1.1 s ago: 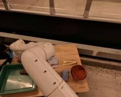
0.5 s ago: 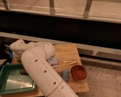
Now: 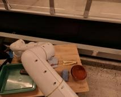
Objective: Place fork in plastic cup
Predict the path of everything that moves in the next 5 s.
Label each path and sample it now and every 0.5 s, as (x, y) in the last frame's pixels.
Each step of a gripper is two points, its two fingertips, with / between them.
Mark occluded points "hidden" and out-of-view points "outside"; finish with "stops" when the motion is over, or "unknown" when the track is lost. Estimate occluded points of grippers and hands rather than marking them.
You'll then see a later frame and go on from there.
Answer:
metal fork: (16, 57) (14, 54) (13, 52) (14, 49) (16, 48) (19, 47) (22, 49) (25, 51) (27, 53) (27, 54) (28, 55)
robot's right gripper: (19, 58)/(20, 58) (19, 58)/(20, 57) (16, 53)/(16, 52) (14, 49)/(14, 48) (18, 47)/(18, 47) (20, 46)/(21, 46) (24, 48)/(25, 48) (26, 50)/(27, 49) (27, 51)/(27, 51) (27, 53)/(28, 53) (28, 54)/(28, 54)

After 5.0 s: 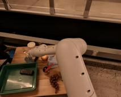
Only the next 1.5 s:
robot's right gripper: (28, 54)/(28, 54) (26, 55)/(31, 53) (25, 56)/(32, 53) (25, 56)/(32, 53)

